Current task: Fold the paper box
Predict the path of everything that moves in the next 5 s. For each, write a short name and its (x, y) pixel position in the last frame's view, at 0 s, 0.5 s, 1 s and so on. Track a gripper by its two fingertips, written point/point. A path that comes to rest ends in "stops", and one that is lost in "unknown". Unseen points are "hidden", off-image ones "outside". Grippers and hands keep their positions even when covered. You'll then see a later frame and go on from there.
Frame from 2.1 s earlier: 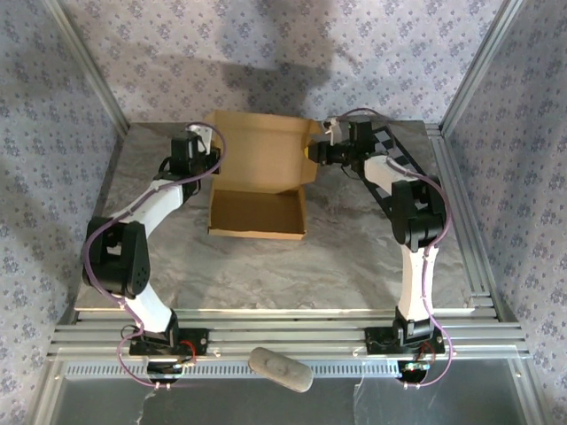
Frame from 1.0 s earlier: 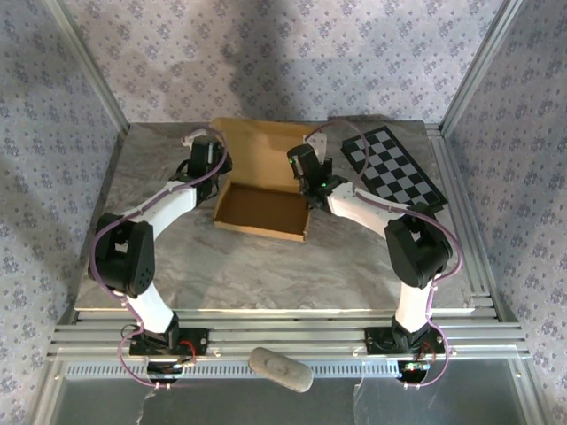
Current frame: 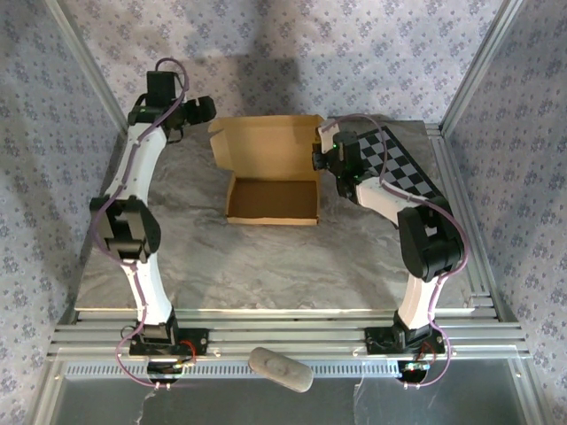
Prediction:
brown cardboard box: (269, 169) (266, 171) (265, 171) (268, 176) (272, 177) (274, 179) (275, 179) (278, 178) (282, 179) stops
robot's left gripper: (183, 115)/(208, 109) (188, 123)/(206, 107) (207, 137)/(218, 116) (212, 155)/(221, 131) (211, 155)/(216, 130) (219, 160)/(218, 134) (226, 161)/(222, 142) (231, 160)/(229, 145) (235, 164)/(233, 148) (239, 165)/(234, 146) (240, 163)/(236, 148)

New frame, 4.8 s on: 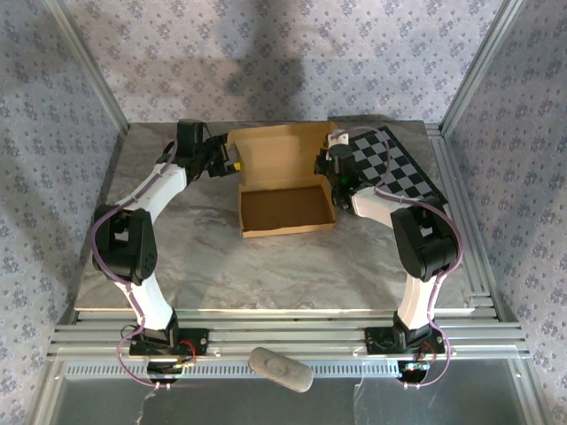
brown cardboard box: (284, 179) (286, 178) (288, 179) (281, 182) (275, 185) (275, 186) (277, 187) (284, 181) (293, 186) (302, 199) (302, 203)
robot's left gripper: (240, 163)/(235, 145) (241, 162)/(238, 151) (246, 167)/(242, 151) (209, 168)/(216, 141) (211, 132)/(235, 128) (239, 132)/(262, 146) (260, 149)/(260, 149) (261, 139)/(262, 139) (275, 143)/(275, 143) (288, 170)/(288, 170) (287, 170)/(287, 170)
robot's right gripper: (324, 150)/(324, 150) (325, 150)/(325, 150) (328, 149)/(329, 149) (317, 153)/(317, 153) (316, 153)/(317, 153) (316, 153)/(316, 153) (319, 154)/(320, 154) (324, 146)/(342, 152) (368, 140)/(379, 159) (369, 152)/(377, 168) (357, 160)/(368, 177)

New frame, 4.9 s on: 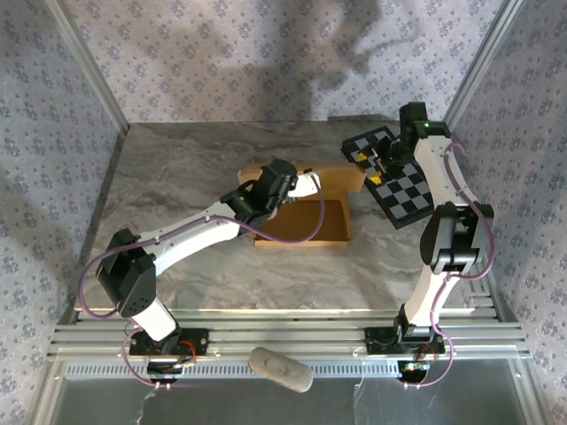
brown cardboard box: (302, 204) (299, 201) (298, 199) (296, 199) (292, 198) (289, 193) (290, 188) (290, 185) (290, 182) (290, 184) (290, 188)
robot's left gripper: (287, 171)/(287, 171) (285, 169)/(285, 169) (282, 167)/(282, 167) (283, 159)/(283, 159) (283, 157)/(283, 157) (283, 157)/(283, 157) (283, 154)/(283, 154) (283, 150)/(283, 152) (237, 98)/(270, 115) (181, 122)/(199, 107) (233, 159)/(245, 142)
robot's right gripper: (360, 160)/(371, 176) (348, 161)/(358, 178) (369, 144)/(379, 163) (336, 161)/(347, 179) (336, 160)/(343, 176) (336, 164)/(340, 176) (336, 165)/(338, 173) (338, 161)/(339, 167) stops

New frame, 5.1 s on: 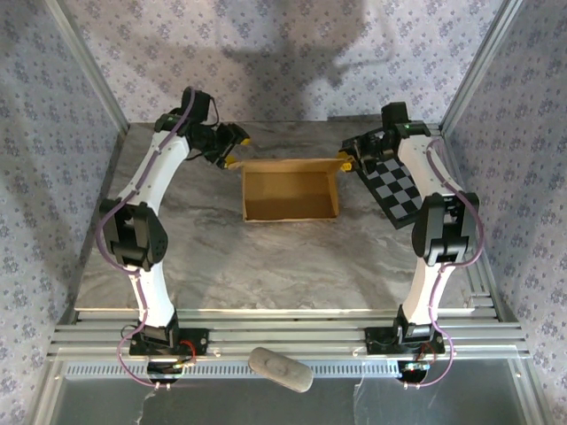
brown cardboard box: (290, 189) (290, 190) (290, 192) (290, 191) (290, 192) (289, 189) (287, 186) (286, 192) (285, 197) (285, 201) (284, 205)
robot's left gripper: (235, 159)/(246, 143) (234, 166)/(245, 148) (240, 162)/(247, 142) (222, 164)/(230, 143) (224, 176)/(233, 155) (236, 179)/(244, 158) (245, 169)/(249, 156) (240, 177)/(245, 166) (234, 190)/(241, 181) (226, 197)/(235, 187) (229, 222)/(238, 215)
robot's right gripper: (337, 160)/(338, 165) (336, 160)/(338, 164) (334, 159)/(336, 163) (334, 158)/(336, 162) (334, 159)/(336, 163) (333, 156)/(334, 161) (332, 156)/(333, 160) (327, 162)/(329, 166) (323, 173)/(325, 177) (324, 180)/(327, 182) (325, 187)/(328, 189)

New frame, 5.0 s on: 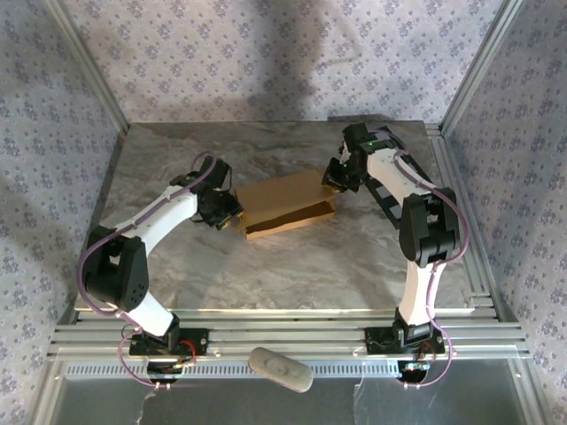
brown cardboard box: (284, 205) (286, 206) (296, 212) stops
robot's left gripper: (229, 222)/(238, 214) (226, 234)/(235, 228) (222, 229)/(233, 220) (232, 231)/(251, 222) (242, 226)/(257, 219) (247, 227)/(259, 221) (249, 229)/(258, 223) stops
robot's right gripper: (325, 187)/(328, 188) (327, 196)/(331, 197) (335, 209)/(341, 210) (343, 205)/(359, 209) (344, 232)/(360, 236) (341, 230)/(356, 235) (343, 222)/(358, 227) (342, 225)/(356, 230) (343, 226)/(356, 230) (345, 219)/(359, 224) (342, 224)/(353, 228)

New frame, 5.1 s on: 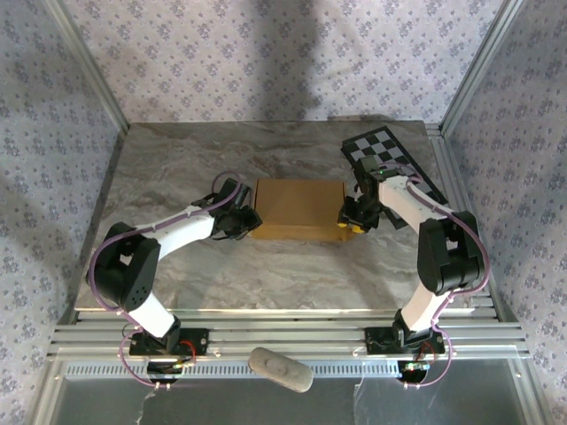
robot's left gripper: (251, 229)/(257, 224) (251, 229)/(257, 225) (251, 229)/(257, 225) (251, 229)/(257, 224) (250, 228)/(257, 224) (242, 230)/(251, 223) (244, 223)/(257, 214) (246, 216)/(256, 209) stops
robot's right gripper: (342, 225)/(353, 229) (342, 231)/(353, 235) (340, 230)/(348, 234) (340, 228)/(346, 231) (340, 225)/(344, 227) (340, 223)/(344, 224) (341, 221)/(344, 222) (340, 219)/(343, 220) (340, 216)/(344, 217) stops

